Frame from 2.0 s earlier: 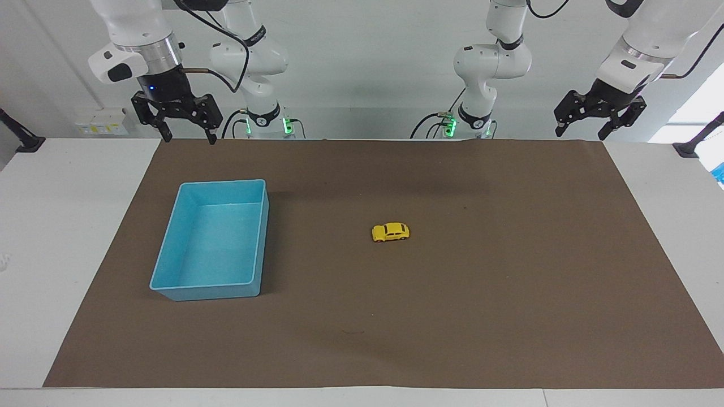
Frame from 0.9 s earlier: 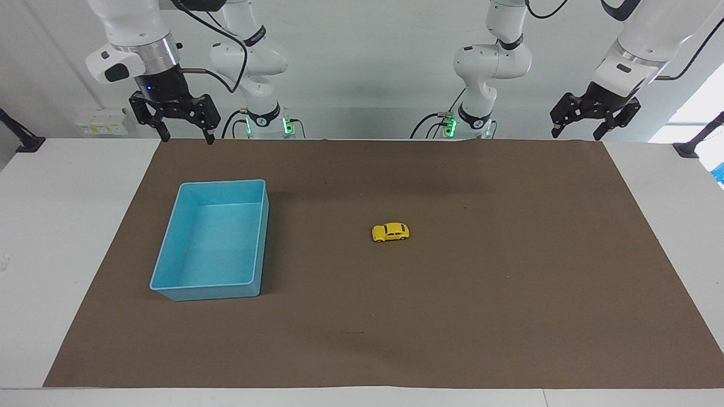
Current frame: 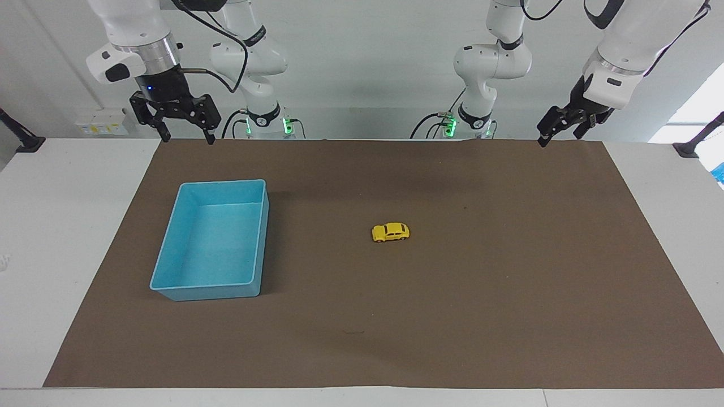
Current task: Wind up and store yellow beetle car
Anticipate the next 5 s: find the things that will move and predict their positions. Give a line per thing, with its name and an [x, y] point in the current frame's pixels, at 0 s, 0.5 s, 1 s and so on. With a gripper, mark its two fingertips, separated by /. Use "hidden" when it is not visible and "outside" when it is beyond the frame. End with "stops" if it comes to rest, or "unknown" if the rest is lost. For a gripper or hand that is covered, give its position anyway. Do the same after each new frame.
robot's left gripper: [544, 144]/[577, 136] [550, 148]/[573, 132] [545, 156]/[556, 133] [513, 182]/[507, 154] [480, 190]/[471, 162] [439, 221]/[428, 193] [415, 233]/[402, 208] [399, 238]/[386, 214] [396, 243]/[384, 220] [391, 238]/[387, 227] [390, 238]/[388, 227]

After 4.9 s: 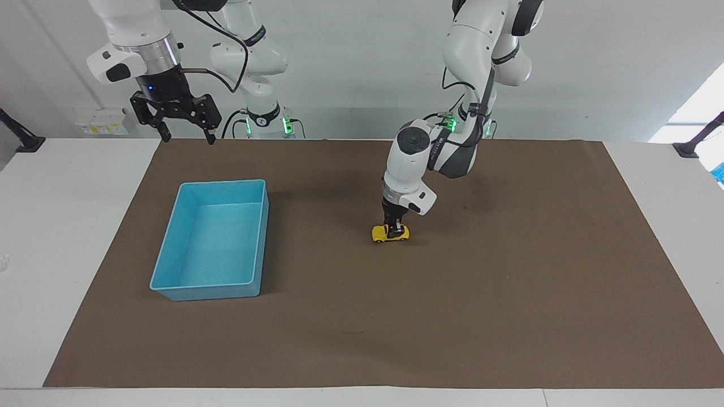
yellow toy beetle car: [390, 233] [402, 234] [419, 235] [420, 235] [379, 239] [304, 246] [288, 249] stops
robot's left gripper: [390, 238]/[387, 227] [402, 239]/[399, 228] [420, 241]/[416, 229] [426, 243]/[421, 229] [426, 245]/[418, 218] [426, 245]/[417, 218] [426, 246]/[419, 219] [442, 240]/[437, 213] [474, 219]/[474, 193] [494, 209]/[503, 186] [516, 199]/[537, 183]
robot's right gripper: [169, 139]/[211, 142] [169, 139]/[211, 142] [169, 139]/[211, 142] [169, 139]/[211, 142] [169, 139]/[211, 142] [169, 139]/[210, 142] [173, 140]/[215, 142] [167, 139]/[208, 142] [175, 139]/[218, 134] [199, 142]/[239, 127] [212, 143]/[243, 120]

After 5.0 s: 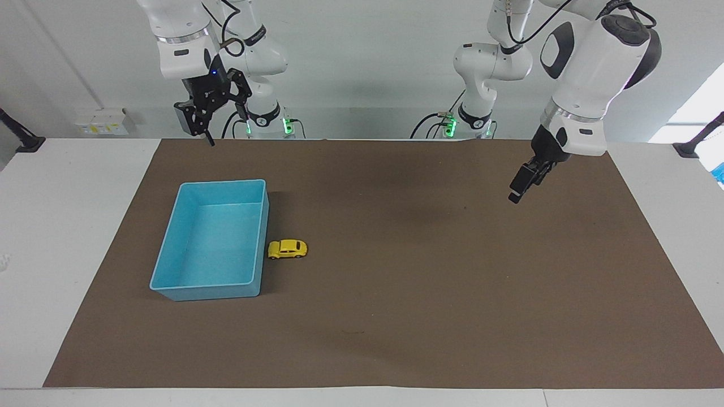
robot's left gripper: [516, 200]/[536, 183] [533, 185]/[564, 177] [553, 168]/[589, 168] [563, 150]/[604, 152] [563, 141]/[604, 145] [562, 142]/[603, 146] [559, 143]/[600, 146] [558, 144]/[599, 146] [557, 144]/[598, 146] stops
robot's right gripper: [212, 143]/[243, 120] [227, 144]/[247, 117] [255, 157]/[261, 128] [272, 173]/[274, 144] [270, 182]/[272, 153] [270, 202]/[273, 173] [264, 218]/[266, 189] [268, 225]/[269, 196] [272, 233]/[273, 205] [278, 245]/[279, 218] [282, 255]/[283, 228]

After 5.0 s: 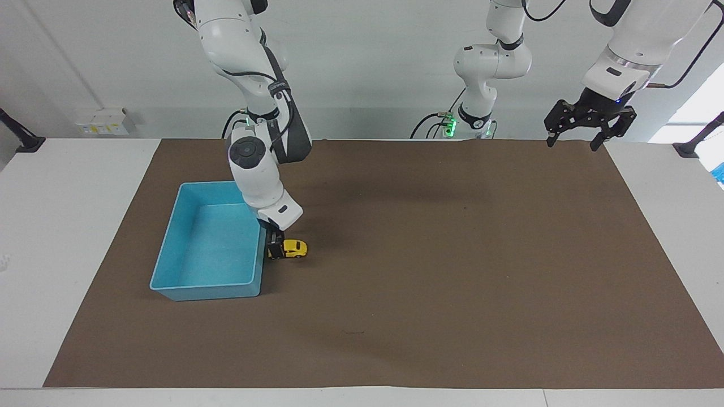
yellow toy beetle car: [287, 249] [287, 249] [287, 249] [287, 249] [287, 249] [291, 249] [296, 247] [294, 239] [282, 224] [253, 225] [235, 227]
robot's right gripper: [282, 255]/[283, 228] [293, 257]/[293, 231] [293, 259]/[294, 233] [293, 256]/[294, 238] [293, 254]/[294, 241] [297, 255]/[299, 241] [303, 253]/[305, 239] [300, 245]/[302, 231] [288, 231]/[291, 216] [260, 232]/[263, 216] [241, 233]/[244, 218]

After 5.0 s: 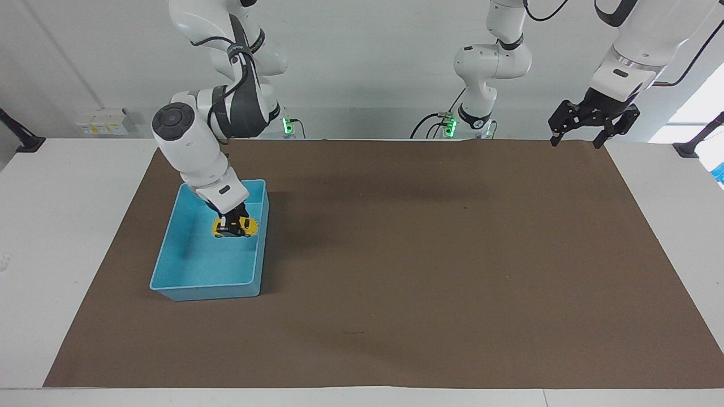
yellow toy beetle car: [235, 227] [222, 226] [217, 229] [222, 235] [225, 239] stops
robot's right gripper: [241, 233]/[244, 218] [225, 231]/[228, 216] [222, 235]/[225, 221] [228, 240]/[230, 227] [231, 244]/[233, 231] [231, 245]/[232, 232] [231, 247]/[232, 229] [229, 250]/[232, 223] [230, 250]/[232, 223] [220, 244]/[222, 216] [203, 236]/[208, 207]

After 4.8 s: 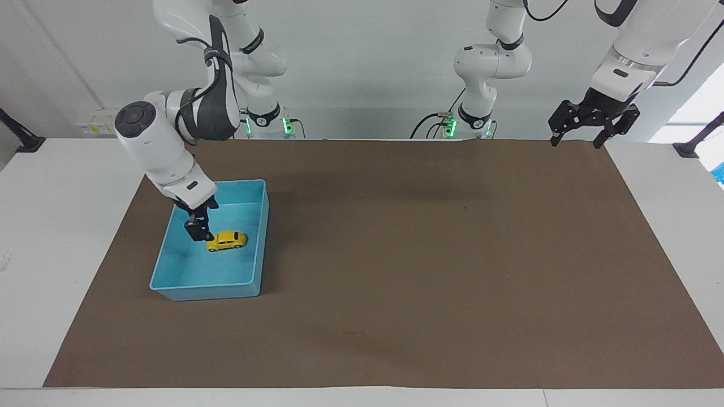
robot's right gripper: [210, 238]/[214, 209] [192, 231]/[199, 202] [186, 219]/[194, 190] [185, 214]/[193, 186] [195, 213]/[206, 185] [194, 206]/[215, 180] [166, 184]/[206, 164] [160, 169]/[203, 154] [164, 151]/[207, 147] stops

